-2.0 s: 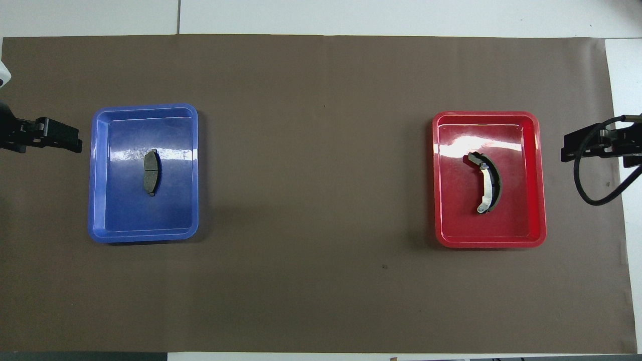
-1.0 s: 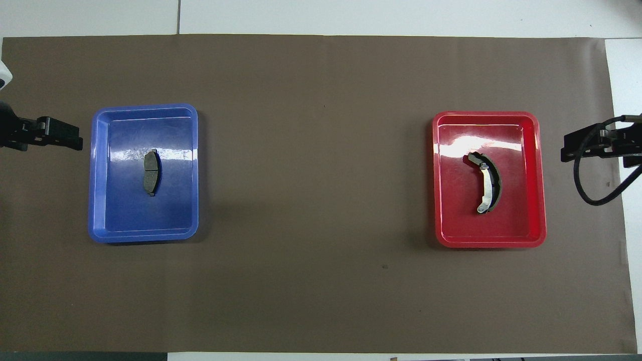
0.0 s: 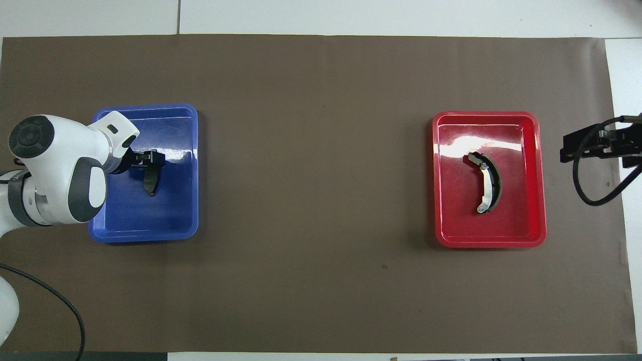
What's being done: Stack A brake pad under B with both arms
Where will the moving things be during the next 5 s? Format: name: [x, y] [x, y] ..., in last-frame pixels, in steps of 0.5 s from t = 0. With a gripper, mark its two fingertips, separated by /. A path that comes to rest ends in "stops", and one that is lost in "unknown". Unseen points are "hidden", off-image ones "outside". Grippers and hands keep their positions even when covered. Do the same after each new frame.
small dark brake pad: [151, 172] [147, 177] [166, 162] [267, 162] [310, 166] stops
curved black and silver brake shoe: [487, 183] [487, 183] [487, 183] [487, 183] [487, 183] [481, 183] [480, 177] [443, 165] [375, 164] [332, 162] [326, 160]
robot's left gripper: [157, 161]/[122, 163] [152, 172]/[137, 173] [169, 158]/[155, 158] [276, 157]/[262, 158] [320, 160]/[305, 161] [287, 149]/[249, 154] [173, 156]/[129, 160] [60, 156]/[7, 159] [42, 157]/outside [53, 156]/outside [47, 155]/outside
robot's right gripper: [624, 161]/[565, 156] [594, 162]/[541, 160] [539, 163]/[497, 161] [510, 170]/[474, 169] [499, 174]/[466, 175] [491, 176]/[472, 178] [490, 175]/[475, 175] [458, 154]/[442, 157] [374, 159]/[357, 157] [344, 158]/[328, 155] [332, 162]/[316, 159]

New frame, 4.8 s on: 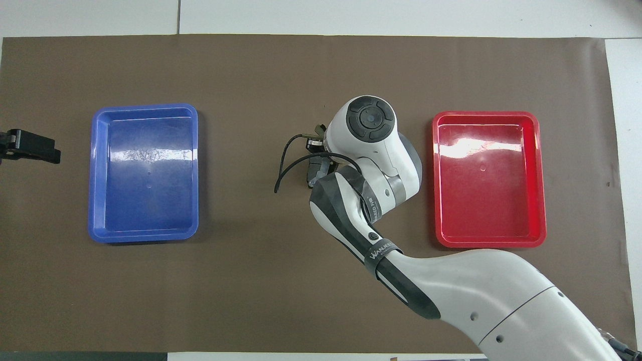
robot's right gripper: [340, 155]/[325, 152] [333, 163]/[318, 161] [334, 161]/[318, 159] [335, 163]/[320, 162] [333, 162]/[319, 160] [342, 160]/[308, 156] [408, 124]/[369, 117] [508, 119]/[462, 110] [580, 153]/[525, 141] [631, 167]/[574, 160] [625, 165]/[568, 160]

